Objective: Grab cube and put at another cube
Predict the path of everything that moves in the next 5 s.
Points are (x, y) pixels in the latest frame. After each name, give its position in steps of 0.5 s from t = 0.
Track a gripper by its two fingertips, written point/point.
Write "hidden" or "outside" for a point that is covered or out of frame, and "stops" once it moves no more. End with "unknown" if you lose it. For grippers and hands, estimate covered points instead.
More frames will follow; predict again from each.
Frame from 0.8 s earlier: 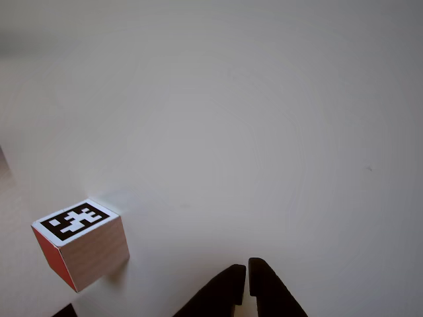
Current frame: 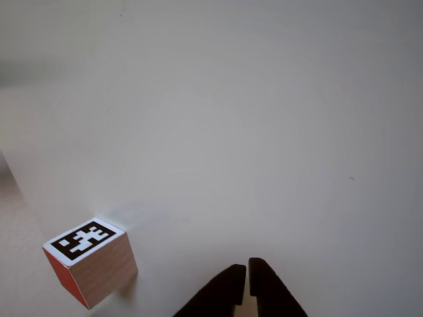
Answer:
wooden cube with green top: hidden hidden (145, 215) (152, 213) (159, 211) (165, 209) (171, 228) (177, 247) (182, 254) stops
black robot gripper: (241, 265)/(254, 258) (188, 260)/(255, 257) (135, 254)/(256, 255) (93, 264)/(256, 255) (50, 274)/(256, 254) (8, 283)/(256, 254) (34, 275)/(258, 254) (61, 267)/(259, 254) (86, 274)/(260, 255) (92, 277)/(260, 256) (92, 277)/(260, 256)

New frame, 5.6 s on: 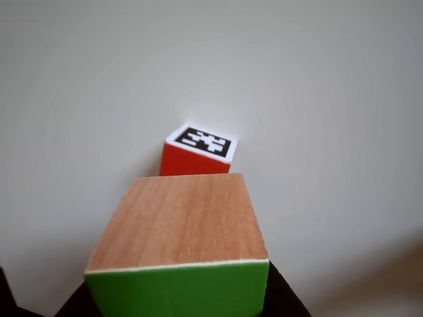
wooden cube with green top: (182, 256) (182, 255) (182, 255) (181, 246) (179, 237) (165, 153) (228, 103) (155, 197) (67, 192) (13, 226) (8, 247)
black robot gripper: (92, 277)/(260, 256) (92, 277)/(260, 256) (92, 277)/(260, 256) (86, 270)/(259, 255) (80, 263)/(258, 254) (93, 261)/(256, 254) (185, 254)/(256, 255) (230, 263)/(255, 258) (235, 264)/(254, 259) (238, 265)/(254, 259) (239, 265)/(254, 259)

